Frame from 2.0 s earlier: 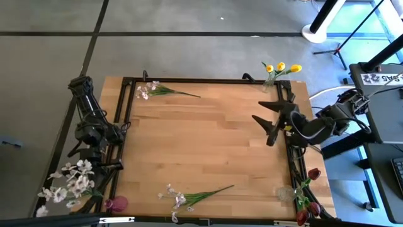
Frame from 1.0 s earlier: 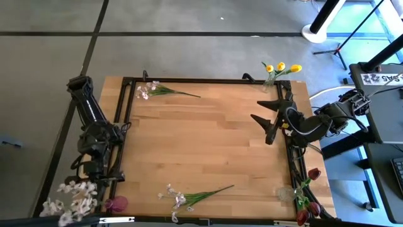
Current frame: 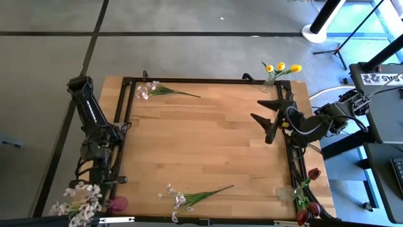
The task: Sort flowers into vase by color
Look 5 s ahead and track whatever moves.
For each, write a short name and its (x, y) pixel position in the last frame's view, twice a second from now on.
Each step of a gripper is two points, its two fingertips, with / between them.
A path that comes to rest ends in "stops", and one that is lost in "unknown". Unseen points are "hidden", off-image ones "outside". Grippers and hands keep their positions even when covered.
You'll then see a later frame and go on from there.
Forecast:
white flower bunch: (82, 204) (86, 197) (92, 194) (100, 195) stops
robot's left gripper: (100, 208)/(97, 209) (103, 200)/(97, 201) (106, 195)/(100, 197) (110, 195)/(105, 197) (108, 193)/(105, 195) (104, 178)/(103, 181) (130, 131)/(130, 134) (139, 103)/(141, 105) (161, 96)/(165, 95) (166, 93)/(169, 90) (167, 90)/(168, 87)
robot's right gripper: (251, 114)/(257, 102) (249, 115)/(256, 103) (249, 115)/(256, 103) (249, 114)/(257, 102) (247, 123)/(252, 109) (243, 128)/(247, 114) (243, 128)/(247, 114) (245, 118)/(251, 104) (243, 111)/(249, 97) (239, 105)/(249, 86) (241, 94)/(250, 76)

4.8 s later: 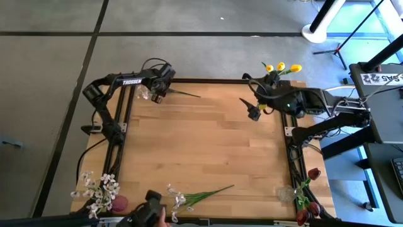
white flower bunch: (160, 91) (160, 91) (160, 93) (160, 94) (152, 100) (125, 119) (101, 132) (81, 133) (72, 141) (68, 156) (77, 183)
robot's left gripper: (166, 91)/(168, 88) (166, 92)/(167, 89) (173, 88)/(174, 88) (170, 96)/(170, 96) (154, 118)/(154, 119) (128, 140)/(128, 140) (104, 152)/(104, 152) (73, 148)/(73, 148) (87, 167)/(87, 167) (80, 181)/(79, 181) (77, 202)/(77, 202)
robot's right gripper: (240, 98)/(250, 80) (242, 90)/(251, 72) (246, 97)/(251, 79) (247, 101)/(251, 81) (244, 113)/(242, 93) (241, 99)/(241, 93) (242, 92)/(242, 91) (243, 91)/(244, 91) stops

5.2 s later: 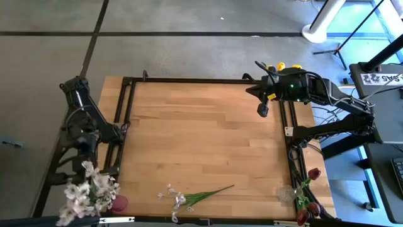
white flower bunch: (84, 197) (95, 201) (96, 200) (97, 199) (99, 197) (88, 199) (100, 193) (99, 192) (100, 190) (101, 187) (100, 185)
robot's left gripper: (85, 206)/(85, 206) (95, 206)/(95, 206) (106, 205)/(106, 205) (99, 201)/(99, 201) (99, 204)/(98, 205) (90, 206)/(83, 210) (104, 200)/(99, 204) (97, 203)/(93, 207) (101, 199)/(98, 203) (102, 197)/(98, 202) (98, 193)/(92, 197)
robot's right gripper: (246, 91)/(246, 90) (248, 92)/(248, 91) (248, 90)/(248, 90) (250, 90)/(250, 90) (251, 90)/(251, 89) (250, 90)/(251, 90) (250, 91)/(250, 91) (250, 91)/(250, 91) (250, 92)/(250, 91) (250, 92)/(253, 84) (249, 94)/(253, 84)

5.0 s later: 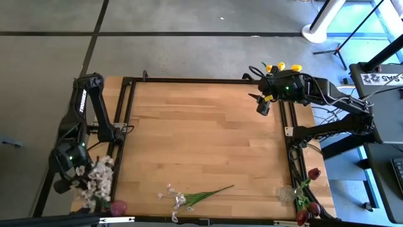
white flower bunch: (100, 185) (97, 190) (96, 192) (96, 192) (100, 193) (100, 193) (96, 193) stops
robot's left gripper: (98, 193)/(92, 197) (95, 190)/(88, 193) (97, 164)/(90, 168) (103, 182)/(97, 187) (110, 199)/(106, 204) (114, 195)/(110, 201) (108, 174)/(102, 179) (115, 148)/(111, 154) stops

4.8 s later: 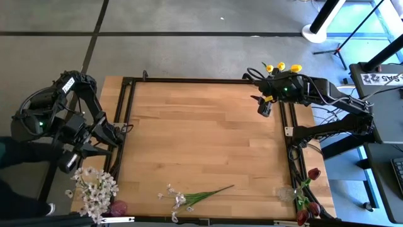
robot's left gripper: (117, 147)/(113, 154) (117, 147)/(113, 153) (117, 145)/(113, 152) (117, 144)/(114, 150) (117, 144)/(114, 151) (117, 144)/(114, 151) (117, 144)/(114, 151) (135, 131)/(133, 138) (157, 119)/(156, 126) (161, 115)/(161, 121) (162, 113)/(162, 119)
robot's right gripper: (251, 96)/(255, 86) (251, 96)/(255, 86) (250, 96)/(254, 87) (250, 94)/(253, 88) (250, 95)/(252, 89) (247, 97)/(250, 93) (232, 99)/(234, 94) (223, 130)/(223, 123) (218, 147)/(218, 136) (216, 156)/(214, 144) (204, 198)/(199, 188)

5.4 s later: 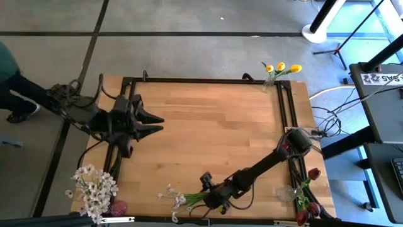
white flower bunch with long leaves: (190, 199) (183, 186) (176, 160) (189, 135) (211, 130) (169, 126) (155, 130) (111, 149) (76, 185) (67, 173) (35, 126)
robot's left gripper: (163, 121)/(162, 128) (162, 133)/(160, 141) (156, 119)/(156, 129) (186, 128)/(186, 142) (178, 117)/(178, 132) (192, 126)/(191, 141) (188, 133)/(188, 137) (124, 168)/(123, 168) (92, 219)/(92, 219) (66, 217)/(66, 217) (71, 145)/(71, 145)
robot's right gripper: (206, 200)/(200, 192) (199, 187)/(198, 186) (189, 153)/(189, 153) (191, 134)/(191, 133) (212, 132)/(212, 132) (187, 136)/(187, 135) (186, 140)/(188, 131) (194, 169)/(195, 147) (198, 152)/(205, 134) (200, 153)/(207, 136) (200, 153)/(207, 137)

